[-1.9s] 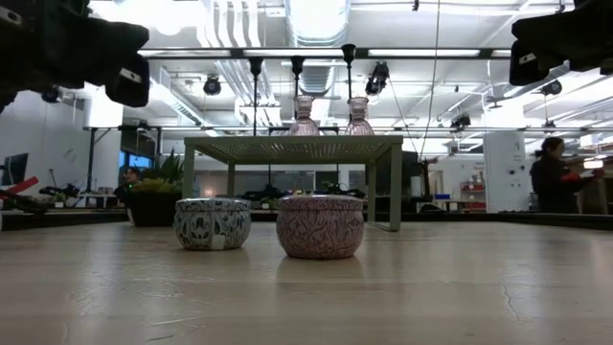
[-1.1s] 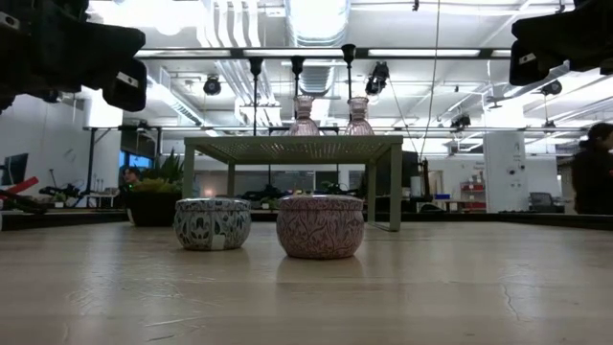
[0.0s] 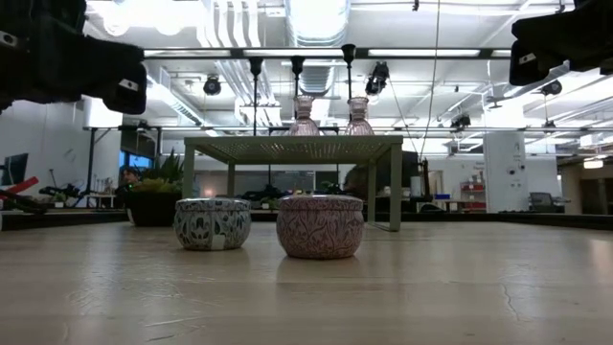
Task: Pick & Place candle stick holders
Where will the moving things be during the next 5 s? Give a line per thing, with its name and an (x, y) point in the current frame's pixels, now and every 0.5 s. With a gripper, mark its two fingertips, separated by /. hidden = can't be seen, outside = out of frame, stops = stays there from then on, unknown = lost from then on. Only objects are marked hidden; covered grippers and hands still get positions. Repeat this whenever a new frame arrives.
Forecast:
robot's left gripper: (138, 54)/(135, 53) (138, 64)/(136, 63) (138, 64)/(136, 63) (139, 64)/(136, 63) (139, 63)/(137, 63) (138, 65)/(136, 64) stops
robot's right gripper: (514, 29)/(514, 29) (514, 29)/(514, 29) (514, 29)/(514, 29) (514, 29)/(514, 29) (514, 29)/(513, 30) (494, 14)/(494, 14) outside outside outside (544, 52)/(495, 88) outside

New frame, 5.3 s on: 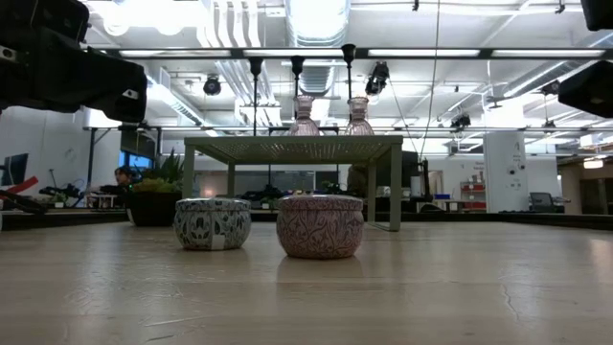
pink ribbed glass candlestick holder: hidden hidden hidden (493, 75) (336, 54) (303, 81) (270, 109) (256, 147) (246, 186) (255, 206) (294, 208)
green and white patterned tin: (213, 224) (213, 224) (213, 224) (213, 224) (213, 224) (213, 224) (213, 224) (213, 224) (205, 225) (184, 228) (184, 228)
robot's left gripper: (138, 69)/(135, 69) (137, 74)/(135, 73) (137, 76)/(135, 75) (137, 79)/(134, 78) stops
robot's right gripper: outside outside outside outside/(479, 20) outside/(325, 13) (263, 49)/(261, 57) (257, 77)/(258, 84) (255, 79)/(255, 83) (277, 78)/(276, 81) (308, 46)/(307, 48) (370, 38)/(362, 52)

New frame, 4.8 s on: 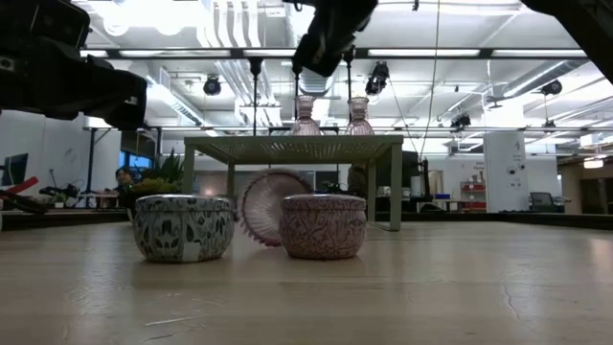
pink ribbed glass candlestick holder: (277, 208) (314, 208) (322, 208) (329, 209) (349, 208) (375, 207) (410, 208) (434, 208) (432, 208) (410, 202) (311, 152)
robot's left gripper: (136, 82)/(134, 81) (136, 82)/(134, 81) (136, 82)/(134, 81) (136, 82)/(134, 81) (136, 85)/(133, 84) (134, 97)/(132, 96) stops
robot's right gripper: (336, 41)/(332, 47) outside (435, 71)/(425, 85) (331, 122)/(341, 156) (279, 203)/(313, 219) (275, 227)/(305, 235) (324, 183)/(350, 184) (393, 224)/(416, 213) (394, 242)/(412, 234) (376, 234)/(385, 231) (265, 152)/(277, 158)

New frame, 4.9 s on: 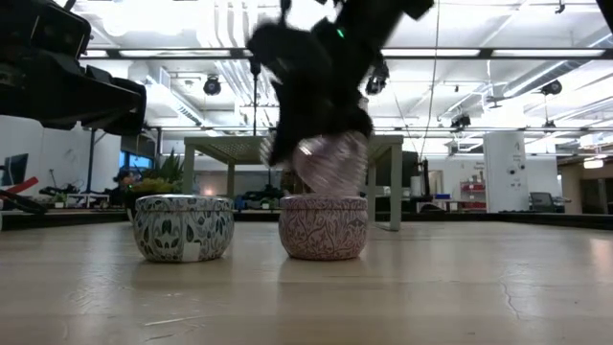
pink ribbed glass candlestick holder: (321, 163) (249, 79) (249, 90) (249, 101) (252, 108) (255, 115) (257, 117) (250, 117) stops
robot's right gripper: (279, 168)/(291, 173) (207, 65)/(220, 73) (206, 53)/(218, 58) (228, 79)/(240, 84) (231, 86)/(243, 92) (235, 94)/(247, 99) (238, 101)/(249, 106) (236, 108)/(252, 114) (235, 102)/(251, 109) (240, 97)/(254, 102) (239, 92)/(254, 97)

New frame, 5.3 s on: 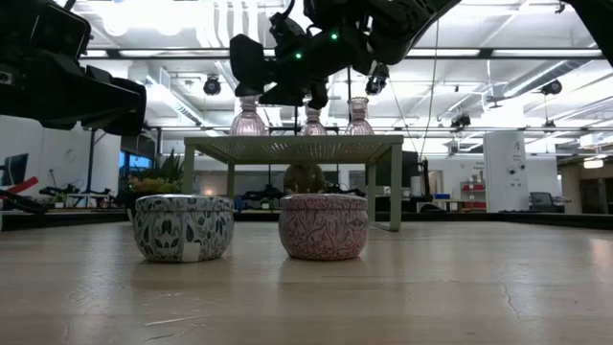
robot's right gripper: (237, 93)/(257, 100) (242, 72)/(265, 79) (225, 61)/(241, 68) (230, 81)/(231, 81) (238, 123)/(238, 123) (245, 131)/(245, 131) (250, 133)/(250, 133) (248, 74)/(248, 74) outside (409, 14)/(409, 14) (449, 42)/(449, 42)

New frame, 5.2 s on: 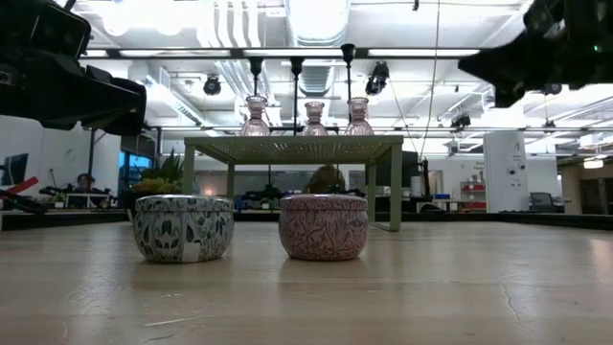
pink patterned tin: (324, 227) (324, 227) (324, 227) (324, 227) (324, 227) (324, 227) (324, 227) (326, 226) (334, 214) (341, 202) (347, 193)
robot's left gripper: (134, 98)/(132, 98) (134, 98)/(132, 98) (134, 99)/(131, 98) outside outside (327, 62)/(343, 20) (315, 177)/(326, 168) (320, 219)/(331, 221) (322, 254)/(331, 270) (330, 247)/(341, 258) (345, 194)/(358, 190)
robot's right gripper: (456, 63)/(456, 63) (462, 79)/(462, 79) stops

